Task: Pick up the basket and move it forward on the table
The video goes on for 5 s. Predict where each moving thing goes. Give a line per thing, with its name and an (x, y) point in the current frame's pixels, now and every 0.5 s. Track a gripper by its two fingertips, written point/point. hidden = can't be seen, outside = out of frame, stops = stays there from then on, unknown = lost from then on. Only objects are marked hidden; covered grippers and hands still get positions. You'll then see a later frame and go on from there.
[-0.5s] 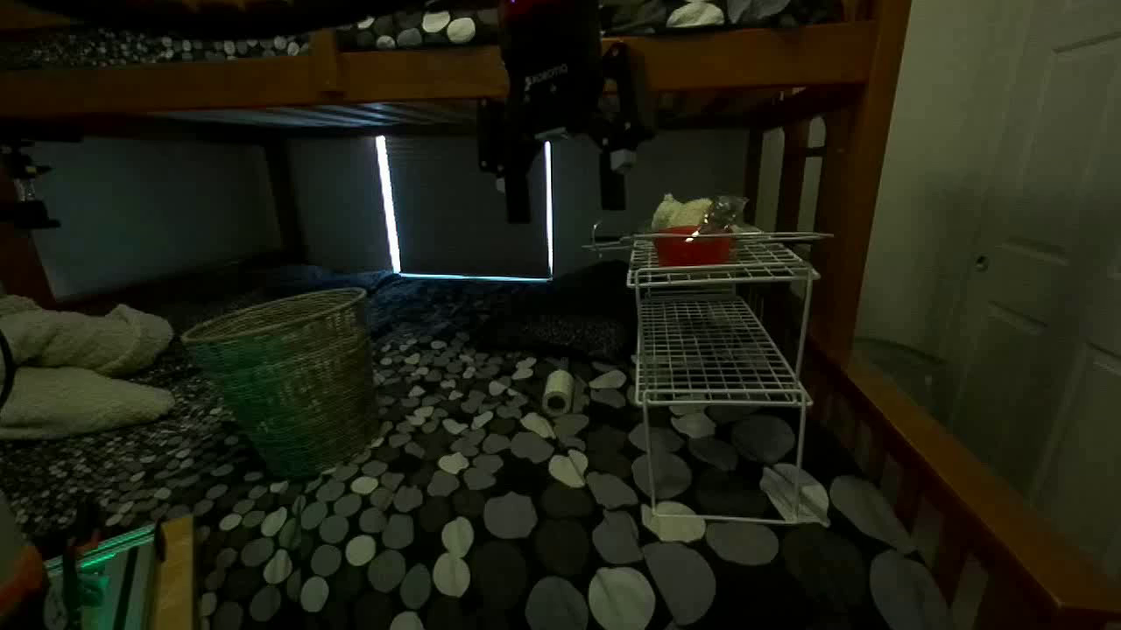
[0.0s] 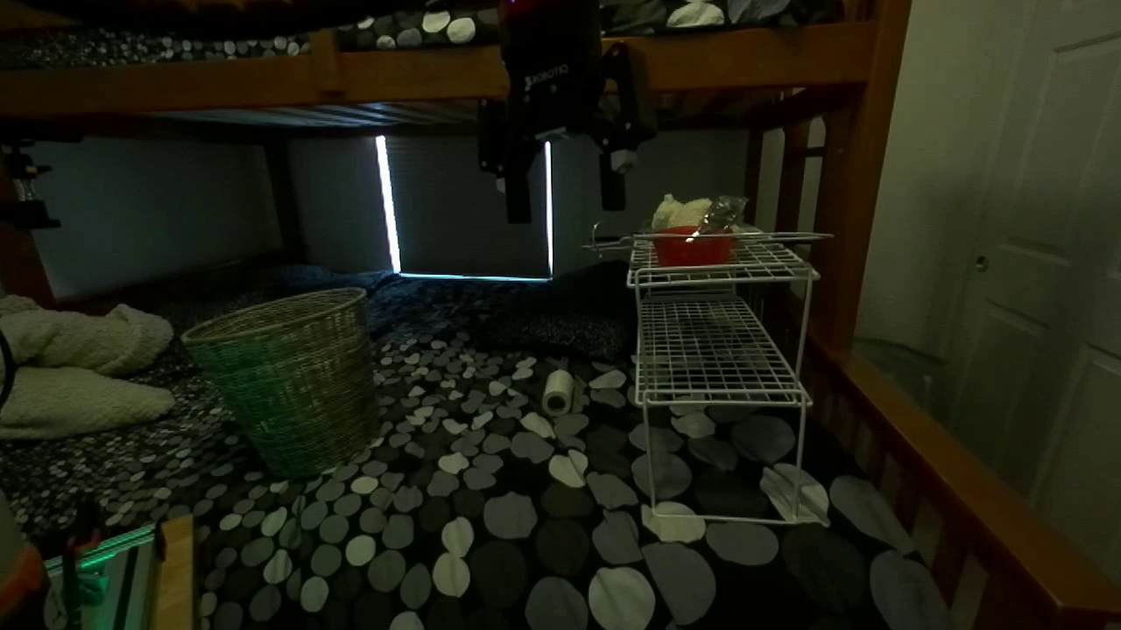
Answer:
gripper: (613, 209)/(524, 223) (613, 209)/(524, 223) (507, 238)/(449, 231) (464, 230)/(414, 223) (413, 222)/(385, 212) (337, 222)/(304, 217) (344, 225)/(309, 221) (363, 238)/(321, 233) (314, 304)/(260, 294) (330, 309)/(282, 302) (357, 347)/(331, 342)

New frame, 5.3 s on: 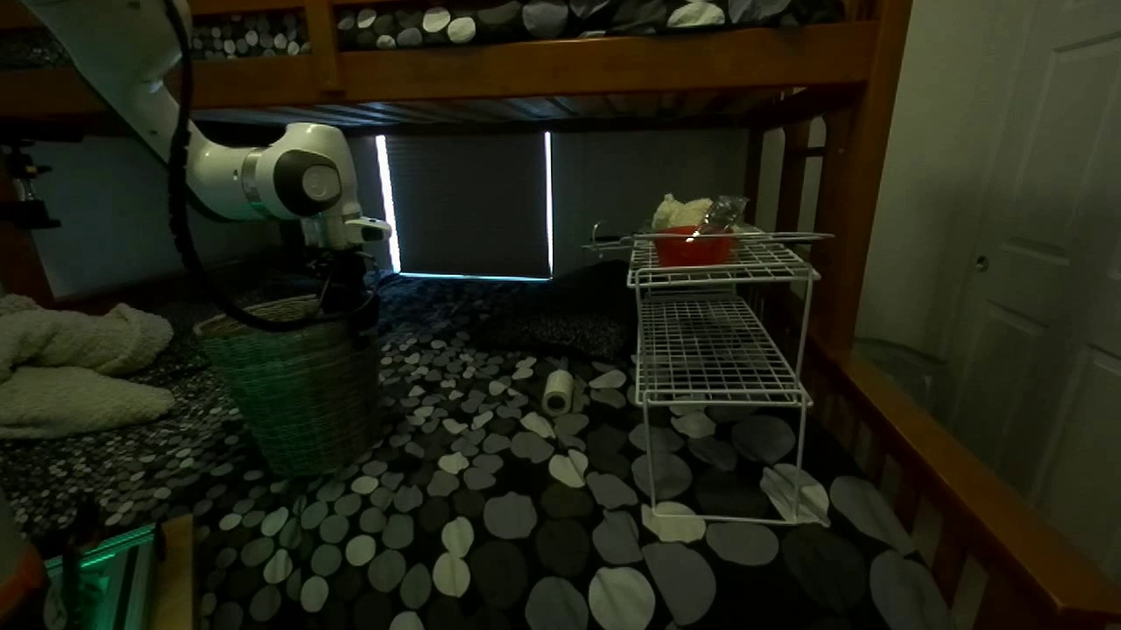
woven wicker basket: (296, 380) (299, 375) (327, 356) (379, 340) (446, 327) (479, 325) (498, 307) (485, 309) (479, 326) stops
gripper: (366, 346)/(353, 343) (364, 335)/(360, 335) (388, 318)/(385, 317) (416, 325)/(414, 324) (481, 304)/(480, 302) (490, 308)/(489, 306) (510, 295)/(510, 292) (492, 294)/(492, 292) (489, 287)/(490, 280) (483, 262)/(473, 246) (438, 273)/(422, 256)

